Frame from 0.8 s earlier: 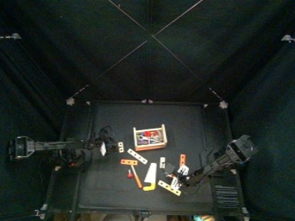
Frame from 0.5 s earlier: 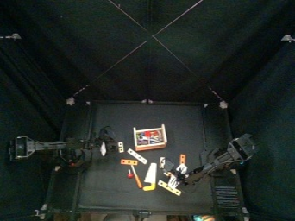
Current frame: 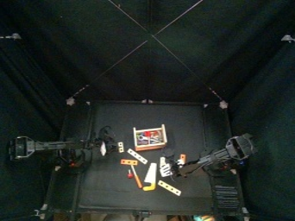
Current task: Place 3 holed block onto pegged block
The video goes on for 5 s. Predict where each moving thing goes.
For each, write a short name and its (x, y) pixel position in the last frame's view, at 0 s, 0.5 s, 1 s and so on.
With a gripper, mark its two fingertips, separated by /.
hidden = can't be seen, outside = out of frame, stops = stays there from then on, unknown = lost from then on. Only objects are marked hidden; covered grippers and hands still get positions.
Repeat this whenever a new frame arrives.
right gripper: (163, 167)/(172, 161) (161, 163)/(172, 160) (160, 163)/(169, 161) (159, 163)/(166, 162) (159, 163)/(166, 162) stops

